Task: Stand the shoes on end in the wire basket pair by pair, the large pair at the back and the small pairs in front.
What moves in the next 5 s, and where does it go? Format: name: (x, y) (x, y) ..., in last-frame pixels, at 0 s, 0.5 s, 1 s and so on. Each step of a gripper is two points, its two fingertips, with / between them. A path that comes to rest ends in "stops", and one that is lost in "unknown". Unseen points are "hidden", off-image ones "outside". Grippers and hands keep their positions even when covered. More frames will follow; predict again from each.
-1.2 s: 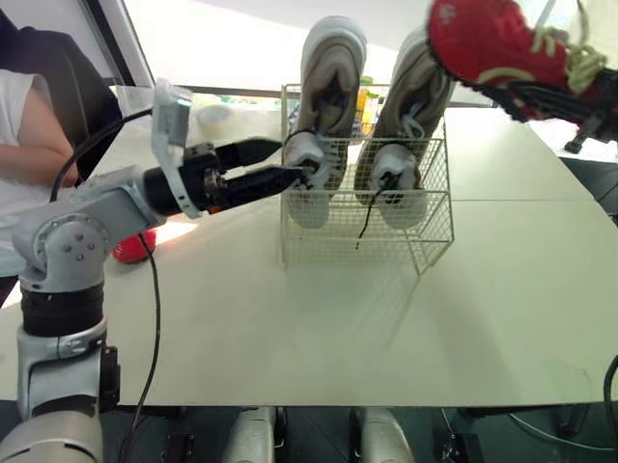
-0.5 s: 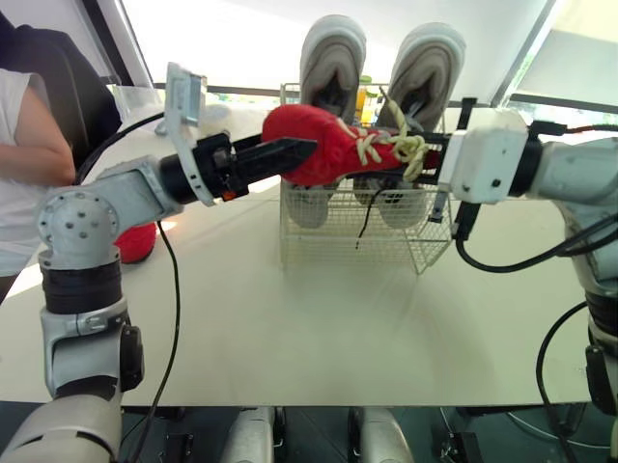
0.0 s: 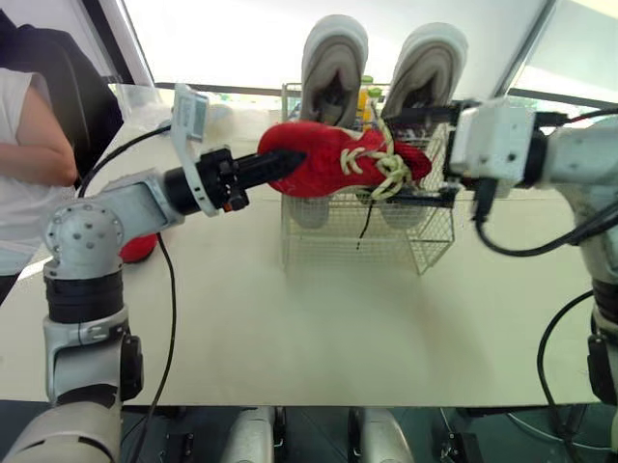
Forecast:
small red shoe with yellow laces: (343, 160) (333, 125) (342, 116) (357, 120) (394, 161) (417, 200) (414, 211) (421, 212) stops
left gripper: (286, 152)/(306, 155) (277, 133)/(291, 128) (284, 131)/(298, 126) (282, 142)/(298, 143) (266, 160)/(284, 173) (256, 165)/(276, 184) (244, 167)/(267, 186) (190, 162)/(221, 179) (100, 176)/(108, 178) (133, 205)/(140, 208) (134, 205)/(143, 213)
right gripper: (383, 121)/(383, 200) (410, 150)/(400, 168) (383, 129)/(365, 132) (376, 118)/(353, 120) (401, 147)/(389, 163) (411, 181)/(409, 211) (424, 185)/(419, 229) (473, 161)/(463, 210) (373, 120)/(381, 198) (368, 148)/(376, 227) (368, 153)/(373, 231)

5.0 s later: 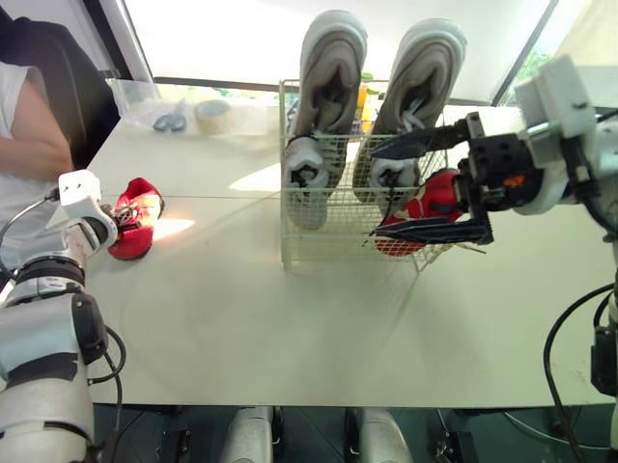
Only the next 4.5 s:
small red shoe with yellow laces: (135, 219) (162, 101) (259, 93) (292, 132) (325, 171) (339, 179) (338, 204) (335, 206) stops
left gripper: (134, 205)/(143, 213) (138, 87)/(149, 87) (229, 81)/(241, 80) (264, 123)/(277, 124) (298, 165)/(312, 169) (307, 178)/(324, 182) (312, 202)/(334, 212) (296, 191)/(334, 215) (291, 188)/(328, 226) (292, 188)/(323, 236)
right gripper: (368, 153)/(373, 231) (366, 153)/(371, 231) (373, 145)/(376, 214) (364, 146)/(369, 212) (355, 147)/(362, 210) (361, 149)/(368, 212) (358, 147)/(366, 213) (355, 142)/(361, 207) stops

